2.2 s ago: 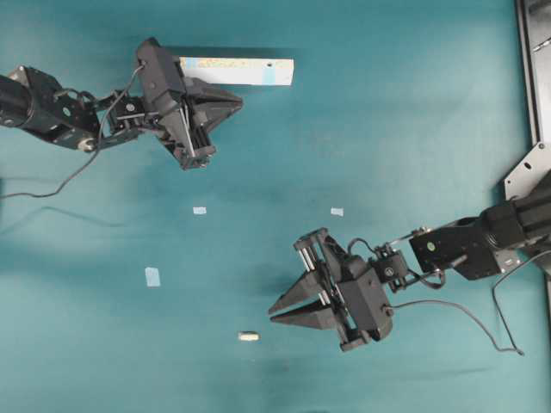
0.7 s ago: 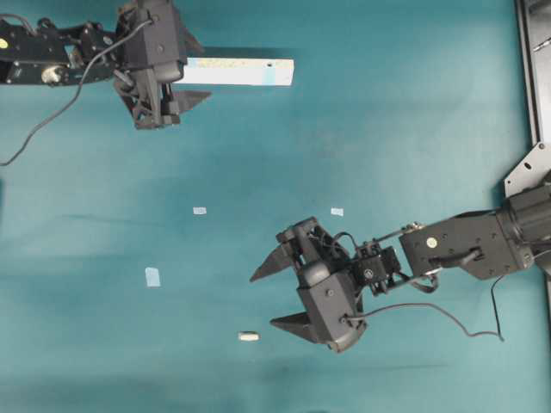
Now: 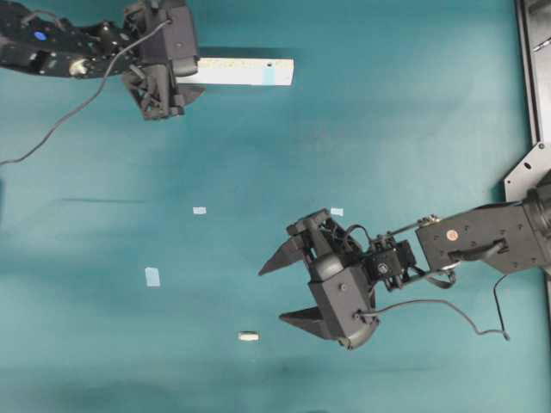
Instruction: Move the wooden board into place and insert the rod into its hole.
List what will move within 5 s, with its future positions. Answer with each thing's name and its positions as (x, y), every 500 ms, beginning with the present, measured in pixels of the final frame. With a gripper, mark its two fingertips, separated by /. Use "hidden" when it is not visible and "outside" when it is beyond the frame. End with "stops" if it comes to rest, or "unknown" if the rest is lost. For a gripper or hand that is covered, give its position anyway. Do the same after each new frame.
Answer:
white wooden board: (216, 71) (216, 71) (219, 67) (234, 78) (277, 119) (318, 157) (353, 190) (363, 202) (363, 205) stops
robot's left gripper: (196, 42)/(206, 95) (203, 48)/(212, 98) (206, 58)/(209, 74) (222, 72)/(224, 88) (273, 138)/(275, 154) (308, 173)/(308, 190) (335, 188)/(337, 204) (347, 199)/(349, 215) (349, 200)/(350, 216) (349, 201)/(351, 217) (352, 184)/(357, 234)
robot's right gripper: (285, 331)/(262, 271) (284, 331)/(263, 269) (291, 328)/(270, 266) (299, 321)/(278, 255) (304, 319)/(282, 252) stops

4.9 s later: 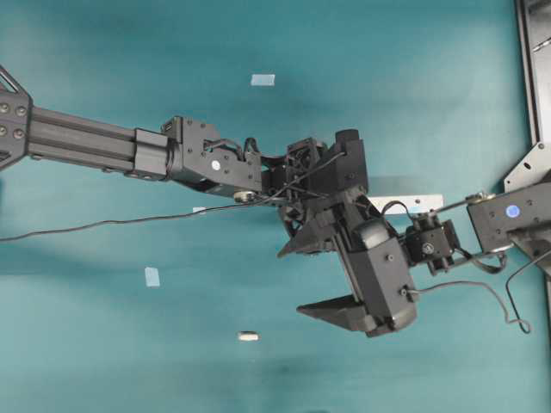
robot's left gripper: (351, 184)/(356, 234) (316, 181)/(322, 232) (311, 178)/(316, 228) (300, 179)/(304, 228) (300, 176)/(304, 225) (301, 181)/(305, 230) (301, 183)/(304, 233) (300, 186)/(302, 236) stops
robot's right gripper: (304, 319)/(283, 252) (304, 319)/(283, 251) (306, 318)/(285, 251) (309, 314)/(293, 247) (285, 322)/(282, 256) (256, 336)/(263, 271) (246, 355)/(257, 293) (239, 371)/(251, 313) (234, 360)/(241, 317) (236, 354)/(241, 322) (237, 355)/(242, 326)

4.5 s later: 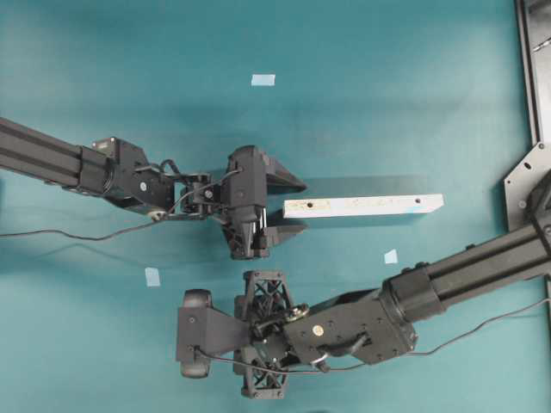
short wooden rod: hidden hidden hidden hidden hidden hidden hidden (231, 283) (279, 233) (341, 194) (333, 189)
robot's left gripper: (300, 187)/(302, 237) (300, 187)/(302, 237) (300, 188)/(302, 238) (300, 189)/(302, 239) (300, 190)/(302, 239) (300, 190)/(302, 240) (300, 190)/(302, 240) (300, 191)/(302, 240) (299, 205)/(299, 246) (300, 203)/(301, 243) (307, 197)/(308, 212)
robot's right gripper: (236, 353)/(241, 322) (237, 355)/(242, 325) (238, 356)/(243, 327) (236, 356)/(240, 330) (235, 354)/(238, 333) (238, 345)/(239, 339) (220, 329)/(220, 322) (215, 289)/(215, 282) (265, 233)/(263, 226) (356, 191)/(355, 184) (345, 192)/(344, 186)

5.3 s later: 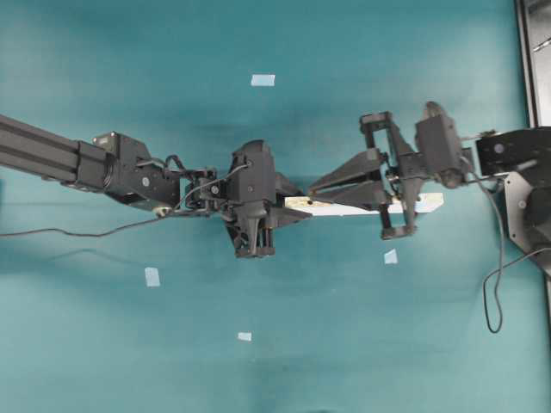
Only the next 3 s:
short wooden rod: (312, 191) (302, 195) (300, 198) (300, 201) (300, 202) (302, 202) (308, 202)
robot's right gripper: (317, 194)/(316, 188) (306, 198)/(305, 192) (303, 200)/(302, 194) (302, 200)/(301, 195) (304, 203)/(304, 198) (305, 203)/(304, 197) (317, 204)/(316, 199)

